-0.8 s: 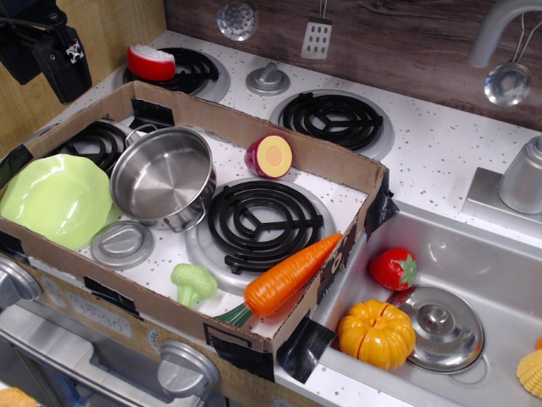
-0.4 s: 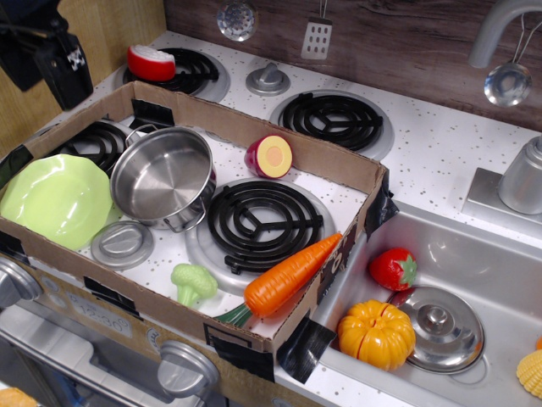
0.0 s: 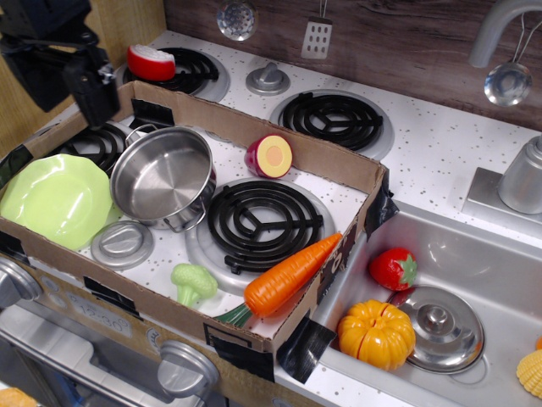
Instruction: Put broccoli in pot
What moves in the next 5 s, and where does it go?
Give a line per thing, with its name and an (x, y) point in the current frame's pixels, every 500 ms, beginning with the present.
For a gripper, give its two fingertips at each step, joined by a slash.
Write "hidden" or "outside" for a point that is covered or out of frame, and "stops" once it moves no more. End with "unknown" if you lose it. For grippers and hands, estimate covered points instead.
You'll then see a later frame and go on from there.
green toy broccoli: (193, 283) (193, 283) (193, 283) (193, 283) (193, 283) (193, 283) (196, 283) (195, 277) (177, 246) (146, 196) (105, 133)
black robot gripper: (47, 110)/(100, 126) (90, 165)/(145, 180) (108, 218)/(165, 231) (129, 244)/(187, 257) (145, 262)/(204, 276) (155, 269)/(213, 283) (168, 284)/(220, 296) (175, 291)/(222, 301) (157, 257)/(204, 269) (127, 205)/(172, 219) (90, 142)/(131, 157)

